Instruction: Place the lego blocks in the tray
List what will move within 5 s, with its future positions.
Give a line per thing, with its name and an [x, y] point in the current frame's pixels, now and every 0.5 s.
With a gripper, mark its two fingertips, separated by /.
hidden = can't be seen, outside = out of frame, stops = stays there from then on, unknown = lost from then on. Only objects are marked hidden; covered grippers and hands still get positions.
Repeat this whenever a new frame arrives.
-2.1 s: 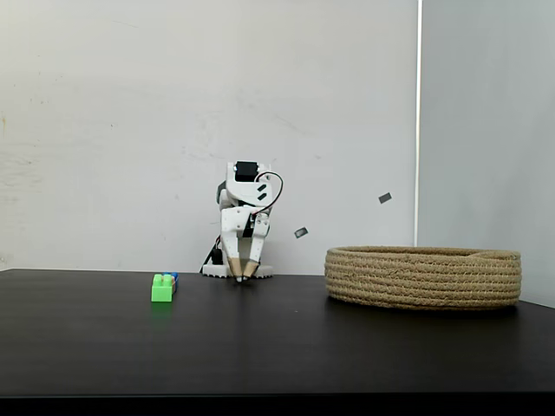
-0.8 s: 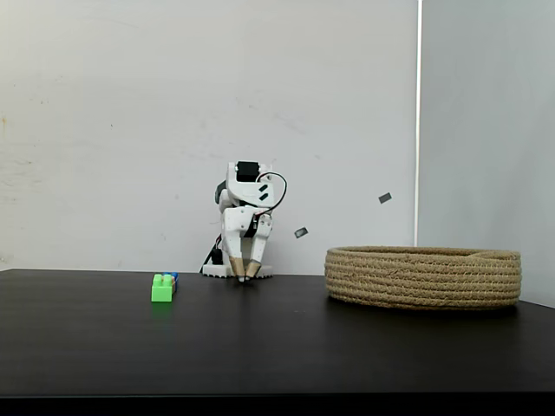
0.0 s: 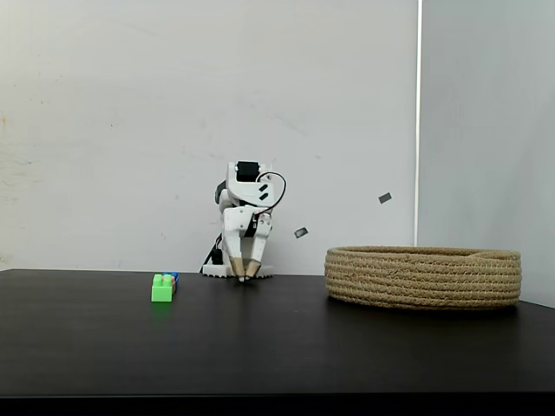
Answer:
gripper: [248, 297]/[248, 297] [250, 255]/[248, 243] [209, 242]/[211, 228] [168, 251]/[166, 241] [146, 279]/[142, 270] [157, 292]/[152, 284] [156, 307]/[154, 304] [208, 220]/[206, 213] [321, 185]/[319, 175] [386, 210]/[394, 175] [272, 217]/[276, 186]

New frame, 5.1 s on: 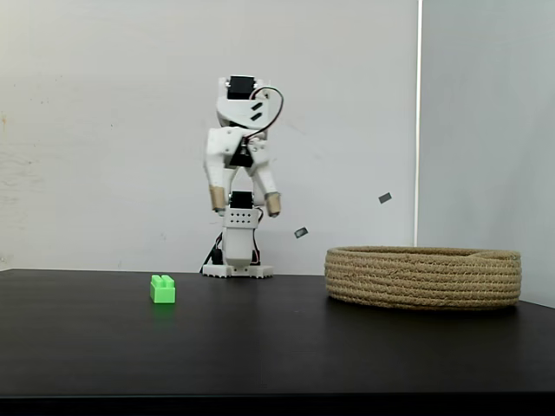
pink lego block: hidden hidden hidden hidden hidden [212, 246] [326, 184] hidden hidden hidden hidden
gripper: [240, 223]/[241, 195] [164, 244]/[161, 222] [148, 280]/[143, 263] [152, 303]/[145, 290] [164, 313]/[162, 308] [190, 239]/[188, 231] [331, 188]/[330, 177] [390, 201]/[399, 171] [271, 203]/[277, 165] [174, 250]/[179, 226] [158, 283]/[162, 266]

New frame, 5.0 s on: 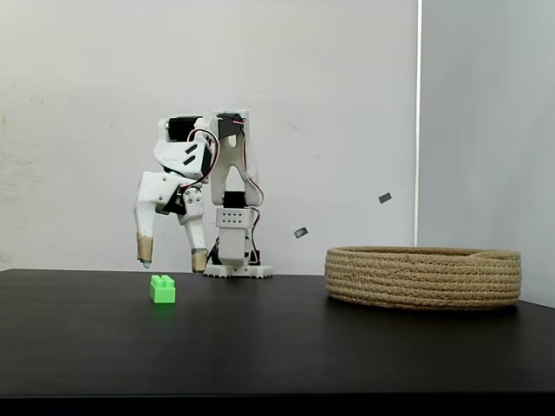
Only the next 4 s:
gripper: [158, 283]/[162, 266] [139, 296]/[140, 278] [155, 326]/[154, 316] [158, 301]/[156, 294] [307, 189]/[307, 176] [368, 209]/[368, 175] [275, 184]/[273, 178] [240, 270]/[240, 270] [244, 296]/[244, 296]

